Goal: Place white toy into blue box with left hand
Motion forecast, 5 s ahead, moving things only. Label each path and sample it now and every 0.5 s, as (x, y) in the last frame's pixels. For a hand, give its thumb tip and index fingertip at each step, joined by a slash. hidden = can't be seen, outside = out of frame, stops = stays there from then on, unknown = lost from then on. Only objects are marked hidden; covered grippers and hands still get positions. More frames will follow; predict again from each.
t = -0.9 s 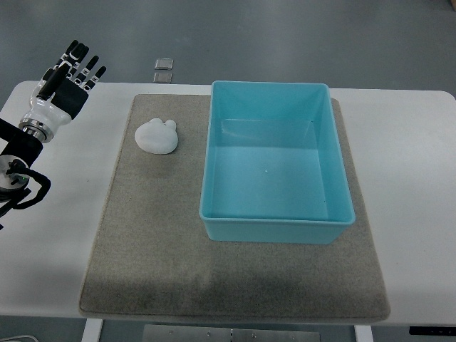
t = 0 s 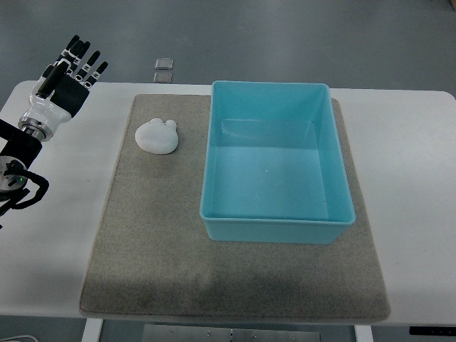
white plush toy: (157, 137) (157, 137) (157, 137) (157, 137) (157, 137) (157, 137) (157, 137) (157, 137) (157, 137) (151, 138) (163, 100)
left robot hand: (88, 43)/(77, 36) (98, 58)/(88, 38) (108, 73)/(98, 39) (118, 87)/(109, 41) (136, 119)/(144, 69) (151, 146)/(172, 94) (152, 150)/(174, 104) (153, 154)/(176, 115) (155, 152)/(175, 125) (154, 147)/(164, 132) (167, 107)/(176, 90)

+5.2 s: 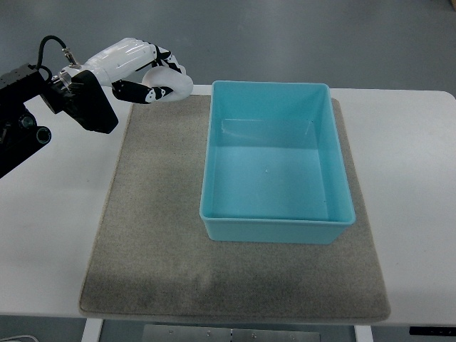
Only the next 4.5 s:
white plush toy: (167, 84) (229, 94) (265, 144) (262, 160) (238, 203) (235, 178) stops
left robot hand: (172, 90)/(181, 73) (231, 103)/(244, 85) (267, 153)/(283, 138) (261, 146)/(286, 108) (248, 114)/(271, 42) (165, 1)/(121, 0) (124, 25)/(95, 12) (96, 32)/(77, 33) (96, 48)/(79, 47) (95, 47)/(77, 46)

